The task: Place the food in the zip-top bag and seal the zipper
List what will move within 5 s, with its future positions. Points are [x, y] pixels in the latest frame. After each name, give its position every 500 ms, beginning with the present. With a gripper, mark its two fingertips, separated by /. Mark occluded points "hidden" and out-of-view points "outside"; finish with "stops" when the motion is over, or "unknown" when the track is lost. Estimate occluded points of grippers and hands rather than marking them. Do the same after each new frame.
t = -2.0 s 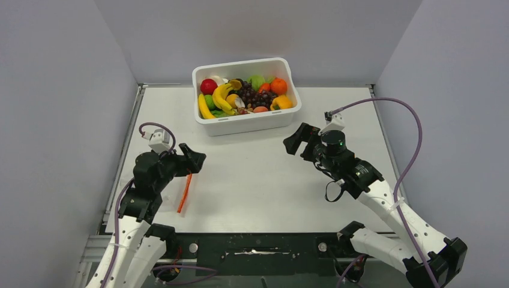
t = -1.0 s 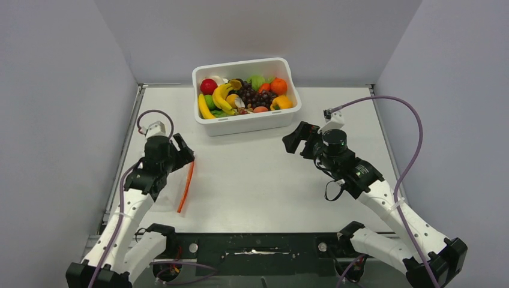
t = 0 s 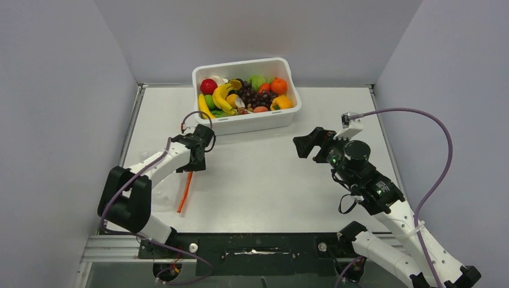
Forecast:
clear zip-top bag with orange zipper: [163, 182] [167, 185] [184, 180] [224, 162] [247, 159] [248, 158] [248, 158] [248, 158] [248, 158] [246, 157] [239, 155]
robot's left gripper: [182, 171]/[193, 170] [190, 175]/[191, 175] [210, 163]/[210, 163] [229, 146]/[229, 146] [240, 153]/[240, 153] [236, 156]/[236, 156] [222, 149]/[224, 149] [233, 157]/[240, 158] [229, 150]/[238, 151] [230, 150]/[237, 151] [216, 144]/[216, 144]
robot's right gripper: [295, 138]/[316, 139] [295, 139]/[317, 141] [294, 141]/[315, 144] [284, 144]/[301, 145] [250, 159]/[259, 158] [256, 153]/[256, 153] [271, 147]/[271, 147] [263, 145]/[263, 145] [256, 147]/[256, 147] [252, 147]/[252, 147] [262, 142]/[262, 142]

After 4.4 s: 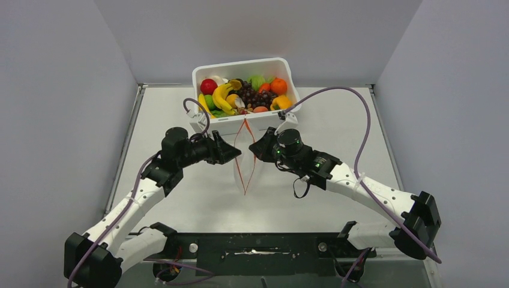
clear zip-top bag with orange zipper: [247, 157] [240, 155] [232, 154] [226, 153] [227, 155] [227, 156] [226, 155] [224, 157] [222, 155] stops
robot's left gripper: [232, 150]/[240, 151] [218, 145]/[218, 145] [213, 148]/[213, 148] [214, 153]/[214, 153] [215, 156]/[215, 156] [214, 156]/[214, 156] [213, 155]/[213, 155] [213, 155]/[213, 155] [211, 154]/[211, 154] stops
robot's right gripper: [252, 147]/[252, 147] [260, 143]/[260, 143] [249, 148]/[256, 148] [265, 112]/[282, 111] [285, 95]/[299, 92] [276, 99]/[290, 92] [271, 97]/[286, 90] [275, 104]/[286, 98] [276, 100]/[284, 96] [275, 98]/[282, 94] [273, 102]/[288, 94]

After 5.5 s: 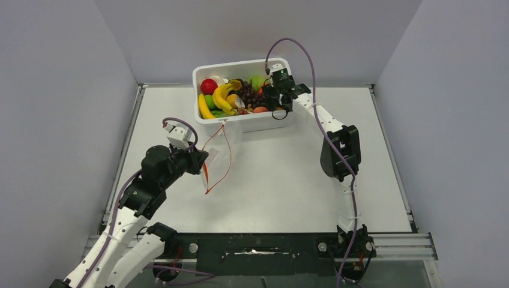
clear zip-top bag with orange zipper: [221, 153] [221, 153] [220, 153] [220, 153] [221, 154] [221, 158] [220, 162] stops
yellow bell pepper: [279, 104] hidden [286, 103] [288, 115] [272, 133] [242, 144] [227, 156] [227, 155] [228, 157] [229, 162] [219, 171]
robot's right gripper: [275, 104]/[288, 99] [276, 104]/[289, 99] [278, 97]/[292, 92] [280, 104]/[295, 100] [268, 128]/[281, 124] [244, 141]/[254, 136] [223, 156]/[232, 152] [224, 152]/[236, 147] [223, 153]/[236, 148] [221, 156]/[235, 150] [221, 158]/[238, 151]

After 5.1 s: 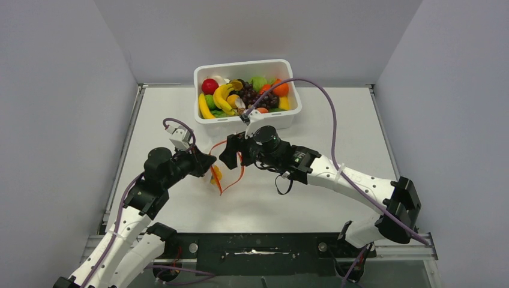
clear zip-top bag with orange zipper: [224, 164] [224, 164] [224, 164] [224, 161] [225, 163] [227, 165] [226, 165] [217, 160] [205, 154] stops
yellow bell pepper: [214, 174] [215, 174] [215, 173] [223, 169] [224, 169] [224, 170] [223, 170] [214, 169] [201, 166] stops
robot's left gripper: [215, 157]/[215, 157] [215, 157]/[215, 157] [215, 157]/[215, 157] [207, 154]/[207, 154] [209, 153]/[209, 153] [215, 158]/[215, 158] [215, 159]/[215, 159] [199, 152]/[199, 152] [189, 149]/[189, 149] stops
robot's right gripper: [222, 157]/[238, 150] [235, 158]/[243, 155] [236, 162]/[243, 160] [247, 155]/[247, 155] [247, 156]/[248, 156] [242, 143]/[255, 139] [264, 115]/[276, 112] [246, 105]/[255, 102] [226, 104]/[236, 99] [223, 109]/[230, 106] [225, 108]/[228, 106]

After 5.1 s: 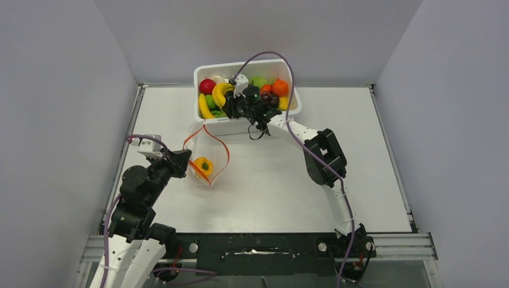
clear zip-top bag with orange zipper: [207, 154] [210, 156] [213, 159] [215, 159] [216, 159] [217, 160] [220, 162] [226, 166] [225, 166] [223, 163] [221, 161]
yellow bell pepper: [203, 167] [206, 169] [209, 171] [211, 172] [212, 171] [212, 171] [214, 172] [219, 174] stops
yellow banana bunch: [224, 95] [226, 94] [233, 91] [243, 92] [242, 114] [231, 146] [224, 175] [230, 173] [229, 167] [228, 161] [228, 157]
robot's left gripper: [190, 150]/[190, 150] [193, 151]/[193, 151] [197, 152]/[197, 152] [199, 152]/[199, 152] [200, 152]/[200, 152] [201, 152]/[201, 152] [205, 154]/[205, 154] [212, 157]/[212, 157] [215, 158]/[215, 158] stops
robot's right gripper: [225, 107]/[228, 106] [228, 107]/[231, 105] [234, 105]/[238, 104] [248, 108]/[251, 105] [247, 136]/[250, 132] [247, 164]/[249, 159] [243, 190]/[243, 185] [249, 186]/[250, 181] [238, 175]/[240, 171] [238, 171]/[240, 167] [236, 165]/[239, 161]

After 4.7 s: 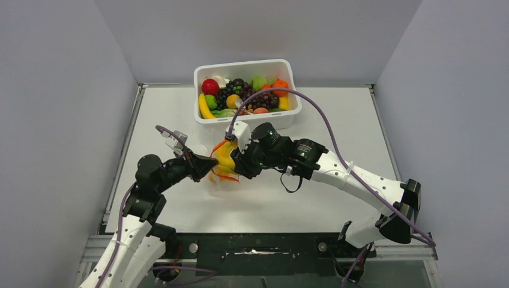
clear zip-top bag with orange zipper: [222, 162] [220, 159] [220, 158] [219, 157] [219, 157] [225, 164] [229, 167] [230, 167] [233, 167] [233, 163] [232, 159]
yellow bell pepper: [219, 173] [222, 168] [223, 168] [221, 169] [221, 169] [210, 176] [216, 178] [217, 178] [223, 176] [231, 170] [228, 167]
yellow banana bunch: [227, 158] [229, 156] [230, 157] [228, 160] [228, 161] [228, 173] [231, 175] [233, 175] [235, 173] [235, 171] [234, 168]
robot's right gripper: [236, 168]/[239, 164] [236, 162]/[239, 159] [237, 161]/[240, 157] [235, 162]/[239, 159] [234, 163]/[240, 159] [242, 154]/[253, 147] [254, 167]/[266, 165] [252, 167]/[263, 166] [256, 167]/[256, 167] [250, 152]/[250, 152] [249, 147]/[249, 147]

